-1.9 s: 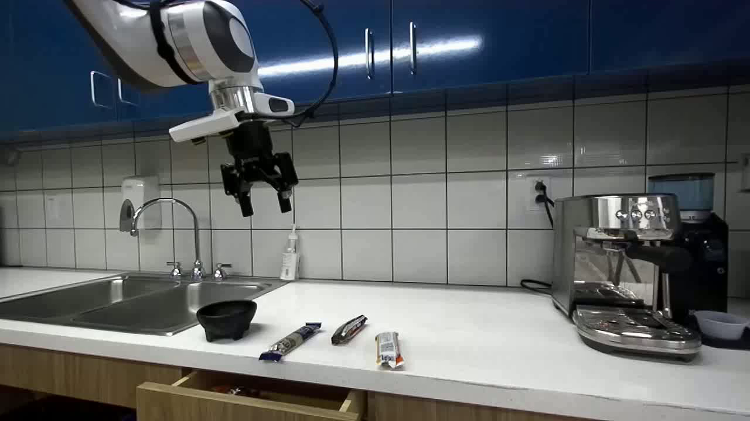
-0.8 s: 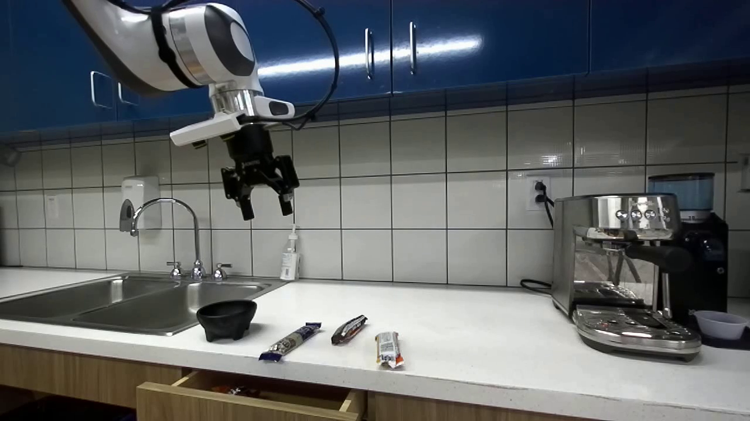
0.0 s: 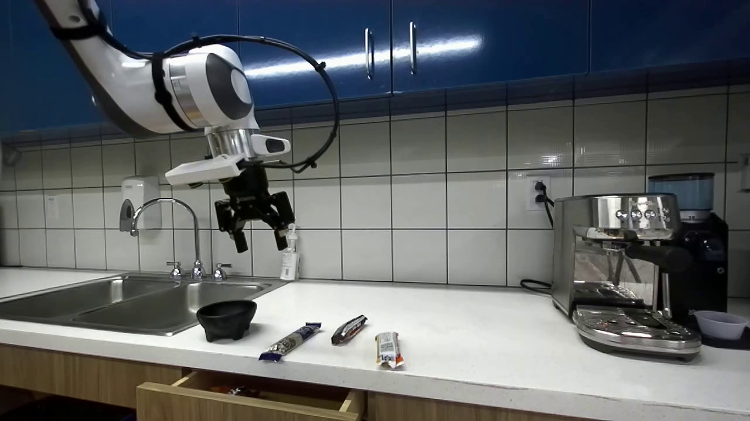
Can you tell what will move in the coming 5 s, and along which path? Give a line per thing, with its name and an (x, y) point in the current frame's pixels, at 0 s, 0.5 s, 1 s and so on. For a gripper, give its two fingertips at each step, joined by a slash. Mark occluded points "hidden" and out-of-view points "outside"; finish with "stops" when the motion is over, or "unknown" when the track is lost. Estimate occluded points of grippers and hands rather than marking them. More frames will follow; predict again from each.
gripper: (283, 248)/(245, 251) (277, 260)/(238, 262) (267, 281)/(226, 283) (257, 300)/(213, 302) (244, 313)/(202, 315) (243, 333)/(201, 334) (261, 343)/(221, 343) (259, 356)/(219, 355) (241, 365)/(202, 363) (233, 375)/(194, 371) (233, 376)/(194, 372)

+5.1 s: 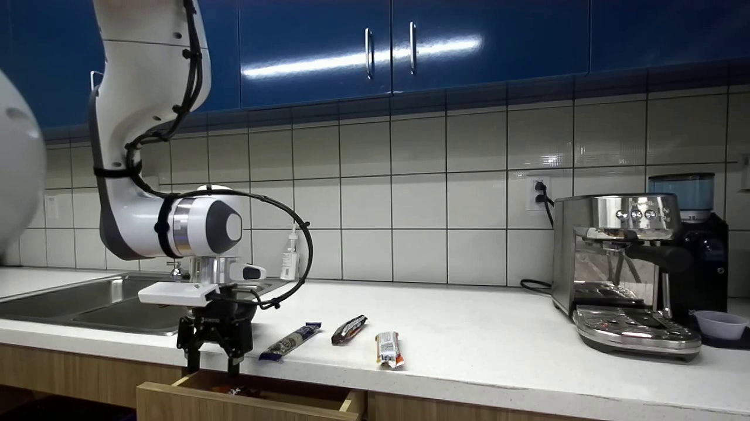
gripper: (233, 376)/(194, 372) (233, 378)/(194, 374) (226, 392)/(185, 388) (229, 391)/(189, 386) (239, 394)/(200, 389) (237, 397)/(197, 392) (231, 402)/(191, 396) (226, 407)/(184, 401) (213, 418)/(170, 412) outside outside

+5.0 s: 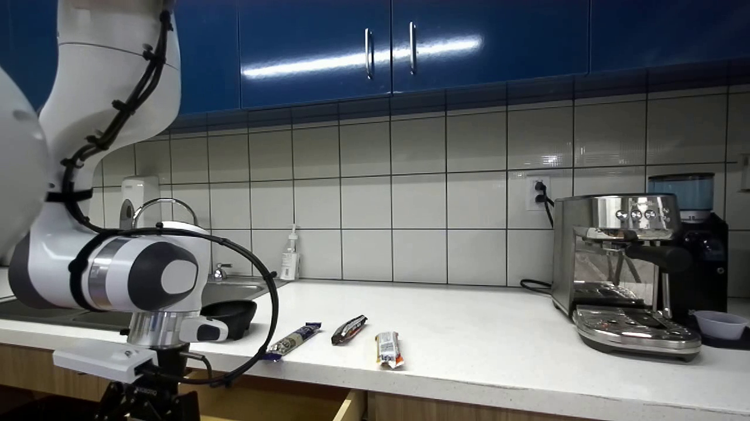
gripper: outside outside outside outside (196, 416)/(151, 409) (209, 377)/(167, 373) (237, 355)/(196, 352) (262, 337)/(224, 333) (286, 331)/(250, 329) (302, 336)/(266, 335) (308, 341)/(273, 338)

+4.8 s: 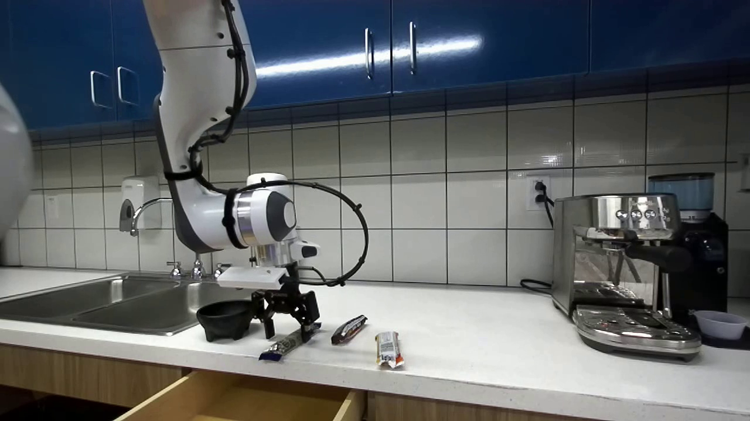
blue and silver snack bar: (291, 341) (291, 341) (291, 341) (291, 341) (289, 337) (278, 335) (238, 351) (200, 367) (173, 385) (173, 403) (201, 417)
gripper: (306, 340)/(271, 338) (311, 342)/(277, 338) (314, 342)/(280, 338) (310, 342)/(287, 339) (306, 337)/(295, 336) (295, 332)/(284, 330) (262, 346)/(249, 344) (218, 366)/(206, 363) (194, 381)/(184, 377) (191, 401)/(181, 395) (196, 406)/(179, 395)

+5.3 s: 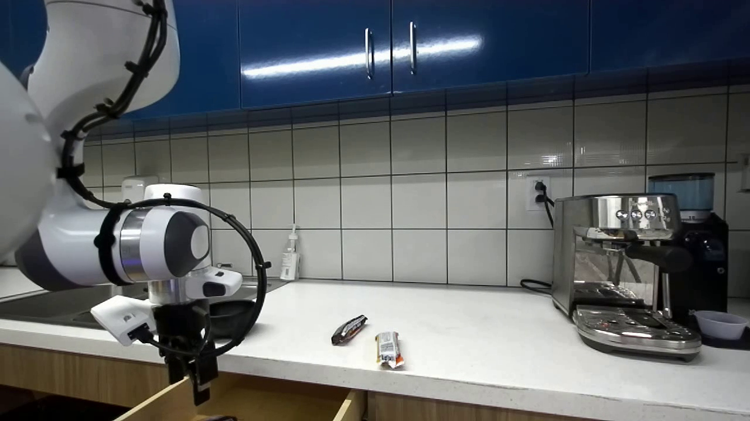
gripper: (202, 400)/(176, 382) (214, 372)/(188, 355) (236, 347)/(210, 330) (254, 336)/(227, 321) (280, 319)/(250, 309) (303, 316)/(268, 311) (315, 320)/(277, 319) (338, 322)/(299, 322) (350, 323)/(312, 321) (357, 325)/(322, 322) (361, 330)/(332, 326)

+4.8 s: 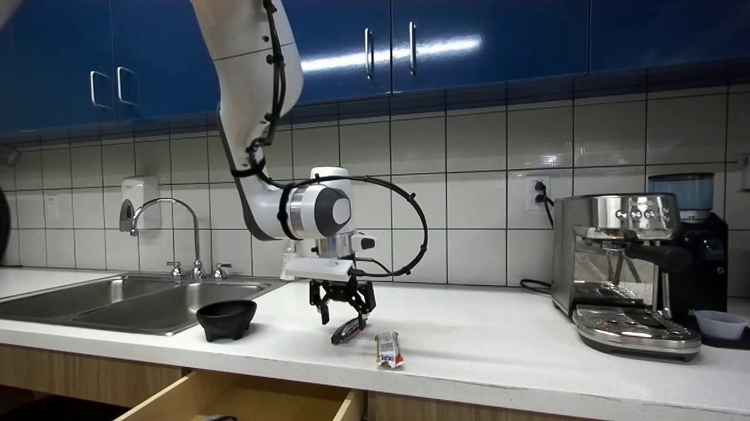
dark brown candy bar: (349, 330) (347, 328) (345, 326) (334, 327) (312, 332) (284, 340) (254, 350) (231, 365) (223, 386) hidden hidden
gripper: (362, 328)/(327, 324) (357, 329)/(340, 327) (352, 327)/(346, 326) (343, 327)/(338, 326) (321, 332)/(316, 331) (290, 336)/(285, 335) (263, 343)/(258, 342) (239, 365)/(234, 363) (232, 384)/(228, 382) (240, 404)/(230, 397) (259, 373)/(234, 359)

